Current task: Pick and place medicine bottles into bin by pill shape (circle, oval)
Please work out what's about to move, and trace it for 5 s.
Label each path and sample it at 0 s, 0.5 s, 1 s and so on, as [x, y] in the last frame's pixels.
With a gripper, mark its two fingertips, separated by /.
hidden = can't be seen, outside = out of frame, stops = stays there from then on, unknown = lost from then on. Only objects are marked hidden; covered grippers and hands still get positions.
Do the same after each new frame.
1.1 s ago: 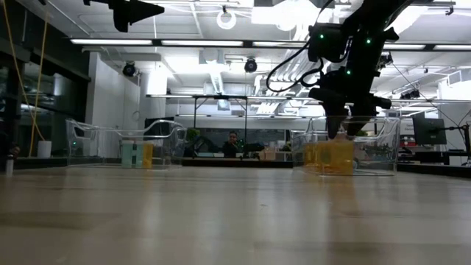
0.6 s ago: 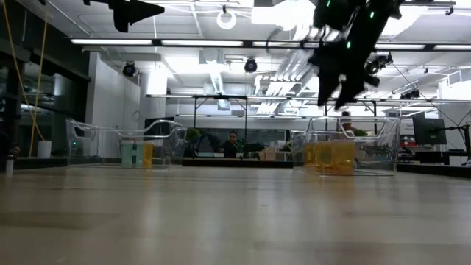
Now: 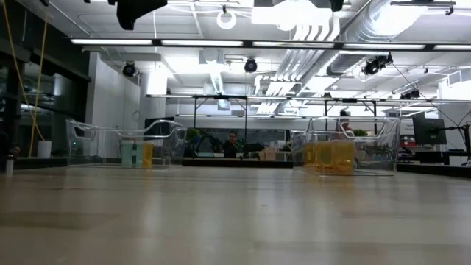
robot's left gripper: [167, 1]/outside outside outside [128, 29]/[128, 29] [119, 57]/[119, 57] [121, 62]/[121, 62] stops
robot's right gripper: outside outside outside outside outside outside [381, 29]/[381, 29] [373, 58]/[373, 58] [368, 68]/[368, 68] stops

